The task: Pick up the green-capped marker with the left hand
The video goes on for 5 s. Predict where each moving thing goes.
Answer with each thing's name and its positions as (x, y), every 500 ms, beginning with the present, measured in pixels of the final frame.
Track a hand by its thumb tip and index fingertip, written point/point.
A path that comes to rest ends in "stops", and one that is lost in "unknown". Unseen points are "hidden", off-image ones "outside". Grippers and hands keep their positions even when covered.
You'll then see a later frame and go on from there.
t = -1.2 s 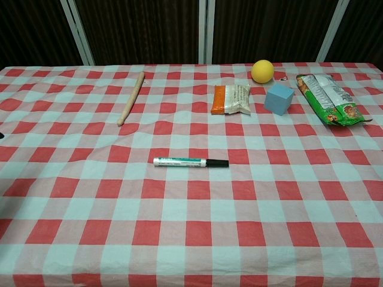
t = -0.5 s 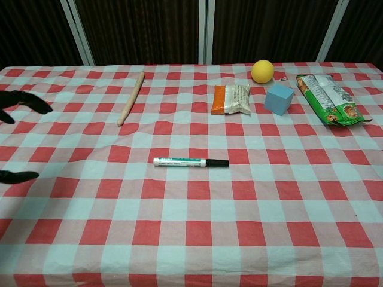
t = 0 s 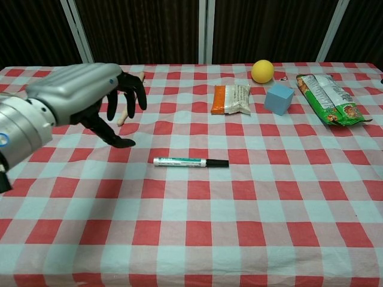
white and green marker: (183, 162) (183, 162) (183, 162) (182, 161) (184, 159) (200, 148) (220, 134) (229, 132) (229, 133) (225, 132) (209, 131)
black marker cap: (217, 163) (217, 163) (217, 163) (216, 159) (217, 155) (234, 143) (255, 128) (265, 127) (266, 127) (269, 127) (278, 128)
left robot hand: (135, 143)/(144, 109) (178, 169)/(187, 142) (170, 172)/(177, 150) (169, 171)/(173, 156) (171, 169)/(174, 156) (186, 158)/(188, 145) (205, 145)/(206, 132) (214, 144)/(214, 130) (214, 145)/(214, 130) (210, 144)/(210, 130) (194, 143)/(195, 129)
right robot hand: outside outside (378, 166)/(373, 100) (378, 166)/(374, 100) (379, 165)/(375, 99) (342, 153)/(334, 102) (296, 139)/(281, 105) (270, 135)/(261, 114) (262, 136)/(257, 121) (262, 134)/(266, 124) (271, 135)/(282, 127)

